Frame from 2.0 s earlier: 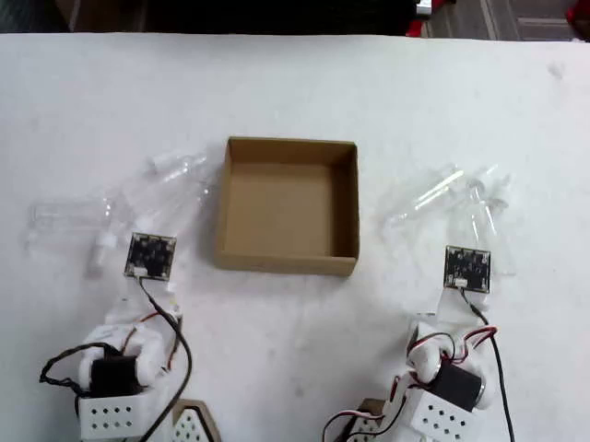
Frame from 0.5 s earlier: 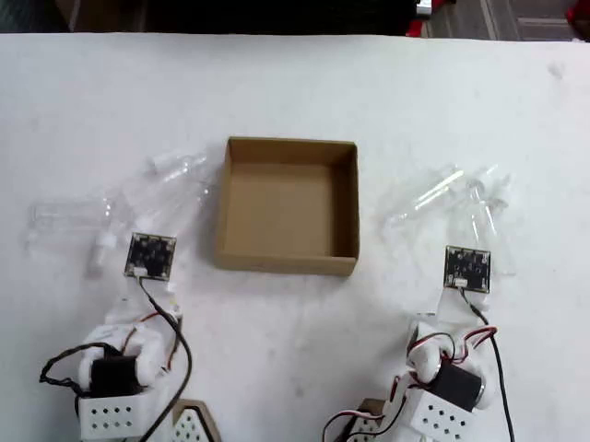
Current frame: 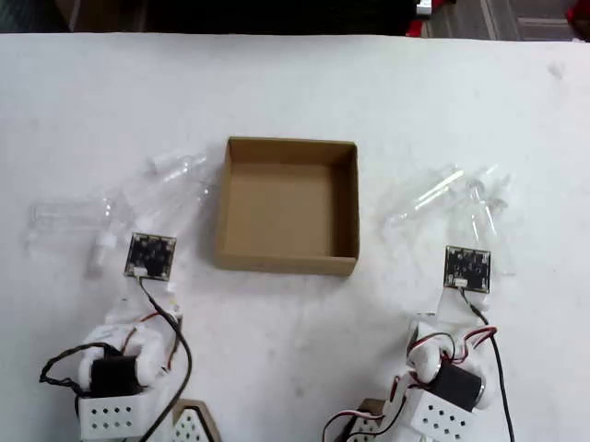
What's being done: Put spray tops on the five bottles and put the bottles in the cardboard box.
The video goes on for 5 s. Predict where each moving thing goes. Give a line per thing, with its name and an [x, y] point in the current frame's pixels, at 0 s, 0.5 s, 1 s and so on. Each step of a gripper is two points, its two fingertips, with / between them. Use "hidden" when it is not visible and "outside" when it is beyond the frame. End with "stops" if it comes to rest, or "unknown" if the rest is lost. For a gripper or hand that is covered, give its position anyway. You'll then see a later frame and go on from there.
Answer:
right gripper: [455, 287]/[463, 290] [455, 287]/[463, 290] [455, 287]/[463, 290] [455, 287]/[463, 290] [455, 287]/[463, 290] [455, 287]/[463, 290] [455, 287]/[463, 290] [455, 287]/[463, 290] [455, 287]/[463, 290] [466, 259]/[475, 262] [470, 253]/[478, 256]

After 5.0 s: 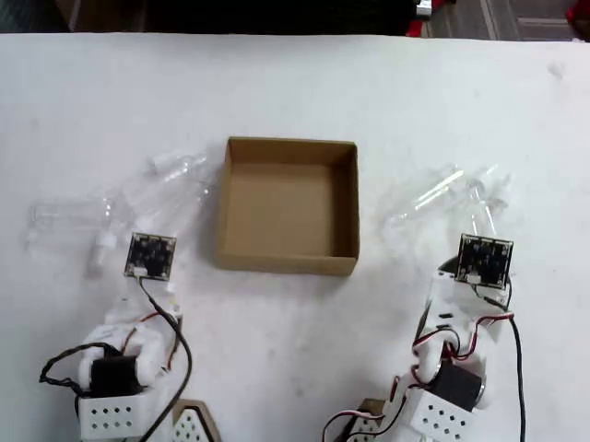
left gripper: [144, 269]/[151, 271] [144, 269]/[151, 271] [144, 269]/[151, 271] [141, 260]/[148, 262] [134, 239]/[142, 241] [138, 206]/[145, 209] [169, 201]/[176, 205] [176, 195]/[183, 199] [196, 197]/[203, 201] [177, 192]/[184, 196] [135, 184]/[142, 187]

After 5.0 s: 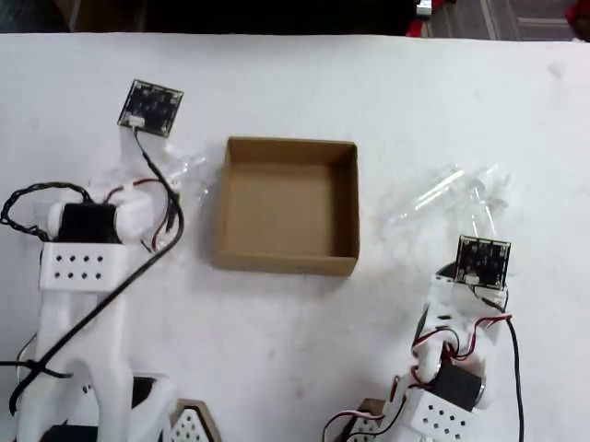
left gripper: [135, 184]/[142, 187] [90, 199]/[97, 204] [84, 195]/[110, 210] [87, 197]/[117, 216] [84, 199]/[106, 222] [87, 202]/[101, 231] [87, 204]/[99, 231] [87, 205]/[95, 227] [86, 199]/[94, 219] [81, 170]/[94, 188] [76, 140]/[94, 157]

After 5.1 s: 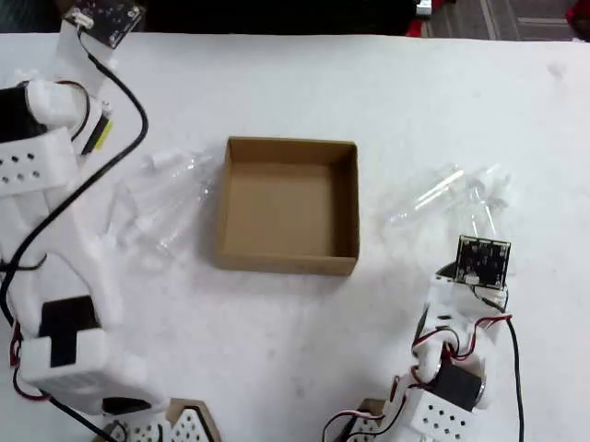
clear plastic bottle: hidden hidden [100, 186] [125, 179] [159, 180] [205, 172] [237, 150] [250, 147] [248, 149] [243, 149] [243, 152]
left gripper: [75, 134]/[94, 151] [92, 142]/[112, 159] [139, 140]/[161, 157] [134, 143]/[160, 152] [131, 149]/[158, 151] [163, 136]/[190, 137] [215, 110]/[240, 115] [244, 108]/[266, 113] [244, 112]/[265, 116] [239, 112]/[259, 115] [239, 115]/[258, 119]

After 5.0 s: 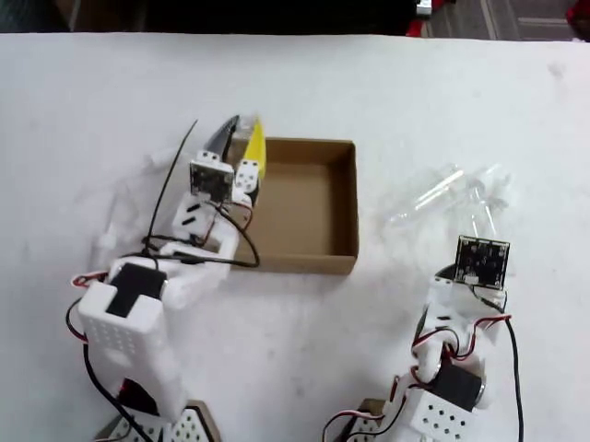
left gripper: [239, 115]/[258, 119] [240, 115]/[259, 119] [239, 118]/[280, 129] [235, 110]/[284, 120] [212, 92]/[265, 95] [131, 78]/[193, 76] [98, 149]/[160, 168] [105, 162]/[161, 193] [112, 160]/[190, 183] [105, 131]/[180, 144] [142, 125]/[192, 158]

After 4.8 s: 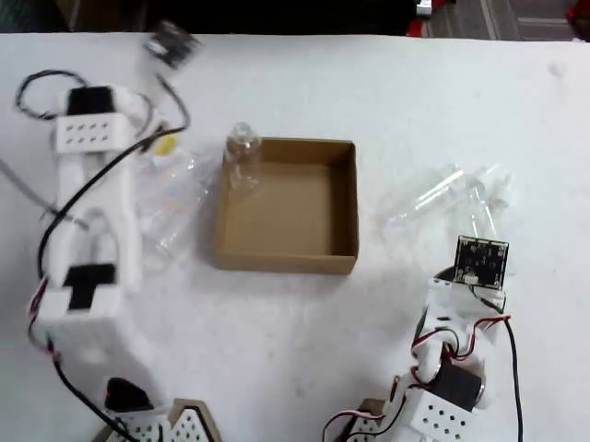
white spray top with tube: [155, 165] [155, 165] [155, 165] [155, 165] [155, 165] [155, 165] [155, 165] [155, 165] [155, 163] [153, 153] [151, 143]
left gripper: [126, 117]/[175, 149] [166, 136]/[218, 170] [172, 138]/[211, 161] [178, 142]/[212, 165] [182, 144]/[214, 168] [182, 146]/[209, 168] [182, 148]/[208, 171] [177, 150]/[200, 172] [181, 153]/[195, 169] [178, 142]/[190, 154] [175, 131]/[184, 139]

